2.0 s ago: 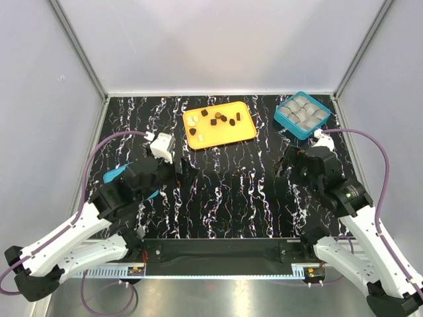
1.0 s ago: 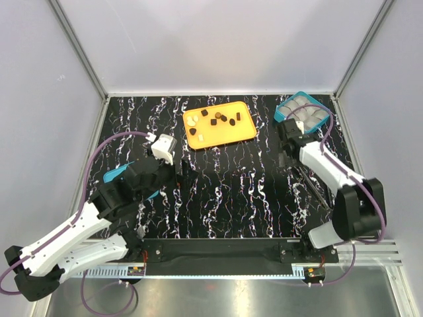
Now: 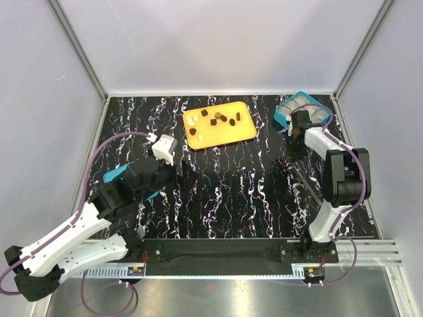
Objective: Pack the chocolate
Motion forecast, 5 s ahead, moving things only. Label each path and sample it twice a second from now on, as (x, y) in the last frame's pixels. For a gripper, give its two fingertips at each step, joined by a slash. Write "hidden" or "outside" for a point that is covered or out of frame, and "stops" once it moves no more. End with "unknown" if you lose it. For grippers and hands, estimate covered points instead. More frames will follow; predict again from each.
metal tongs: (310, 183) (268, 187) (251, 191) (250, 192) (250, 192) (250, 192) (250, 192) (244, 192) (238, 193) (235, 193) (233, 192)
robot's left gripper: (176, 165)/(198, 173) (175, 165)/(197, 173) (175, 165)/(197, 173) (175, 165)/(197, 173) (175, 165)/(197, 173) (176, 165)/(197, 173) (175, 165)/(197, 173) (175, 165)/(196, 173) (175, 165)/(197, 174) (175, 166)/(197, 174) (159, 165)/(182, 173)
robot's right gripper: (290, 161)/(292, 161) (249, 159)/(249, 159) (225, 174)/(225, 174) (222, 175)/(240, 166) (238, 190)/(258, 182) (240, 193)/(260, 186) (242, 195)/(262, 189) (236, 196)/(255, 191) (230, 202)/(250, 195) (229, 205)/(249, 197) (232, 203)/(245, 198)

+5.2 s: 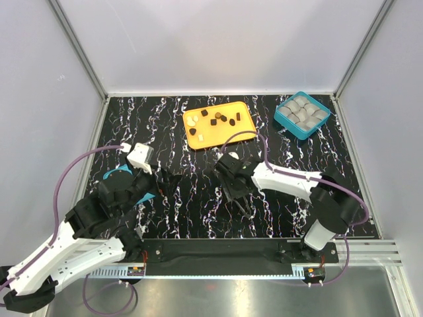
metal tongs: (232, 191) (230, 163) (219, 145) (209, 134) (206, 135) (205, 135) (210, 133) (242, 122) (273, 111) (297, 103) (300, 105)
robot's left gripper: (158, 166)/(181, 174) (158, 169)/(181, 177) (154, 171)/(178, 178) (148, 171)/(172, 177) stops
robot's right gripper: (231, 199)/(244, 193) (227, 172)/(239, 167) (219, 144)/(229, 140) (209, 141)/(218, 137) (206, 139)/(215, 134) (206, 145)/(214, 140) (207, 144)/(213, 141) (208, 136)/(214, 132) (262, 112)/(269, 111) (295, 103)/(301, 104) (299, 107)/(305, 108)

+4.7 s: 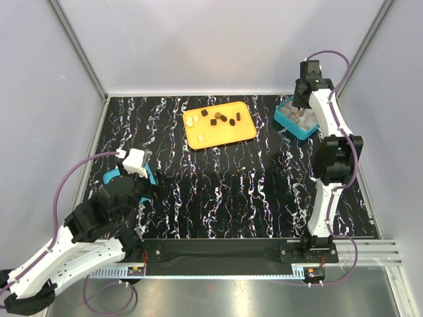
metal tongs: (300, 104) (301, 106) (301, 106) (301, 106) (301, 106) (273, 109) (248, 118) (245, 122) (245, 124) (246, 122) (278, 108)
robot's right gripper: (298, 106)/(304, 107) (298, 108)/(305, 109) (300, 106)/(307, 106) (299, 107)/(307, 108) (298, 109)/(307, 110) (268, 111)/(277, 111) (247, 127)/(255, 126) (244, 127)/(252, 126) (243, 131)/(249, 130) (246, 128)/(251, 128) (273, 111)/(278, 111)

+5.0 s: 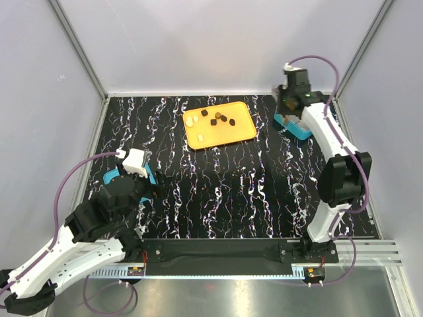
metal tongs: (281, 107) (309, 112) (311, 114) (311, 115) (311, 115) (274, 109) (214, 134) (208, 144) (208, 145) (209, 145) (214, 140)
robot's right gripper: (277, 111)/(283, 111) (304, 117)/(309, 118) (307, 119)/(312, 121) (308, 119)/(313, 121) (308, 120)/(315, 121) (275, 111)/(284, 111) (214, 142)/(223, 139) (207, 153)/(216, 151) (207, 153)/(215, 151) (209, 154)/(215, 152) (212, 151)/(217, 149)

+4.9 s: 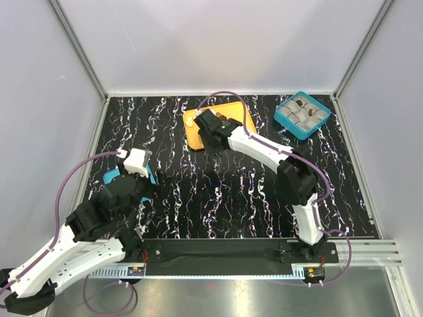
metal tongs: (209, 143) (253, 115) (307, 110) (317, 111) (318, 113) (318, 113) (289, 110) (249, 108) (209, 120) (206, 130) (204, 133)
robot's right gripper: (210, 152)/(216, 150) (250, 122)/(256, 121) (305, 114)/(310, 116) (314, 119)/(320, 121) (316, 120)/(321, 122) (315, 120)/(322, 122) (313, 116)/(320, 119) (236, 110)/(244, 109) (208, 125)/(215, 122) (207, 136)/(214, 133) (208, 142)/(214, 139)

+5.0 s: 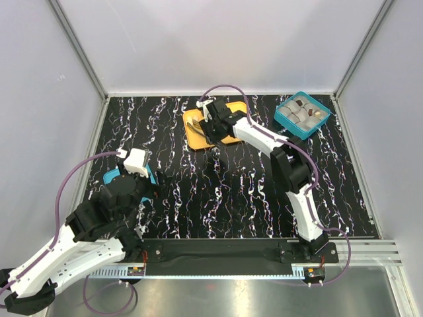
metal tongs: (204, 133) (204, 133) (204, 133) (215, 125) (275, 117) (296, 113) (295, 113) (295, 113) (291, 110) (239, 110) (206, 118)
white oval chocolate: (190, 123) (190, 123) (190, 123) (202, 112) hidden hidden hidden hidden hidden (292, 109) (292, 109)
robot's right gripper: (208, 142)/(214, 139) (207, 141)/(212, 138) (208, 142)/(213, 139) (213, 131)/(219, 129) (280, 121)/(286, 121) (295, 118)/(301, 119) (293, 117)/(299, 118) (292, 117)/(299, 118) (293, 114)/(301, 115) (228, 114)/(236, 112) (205, 126)/(212, 123)

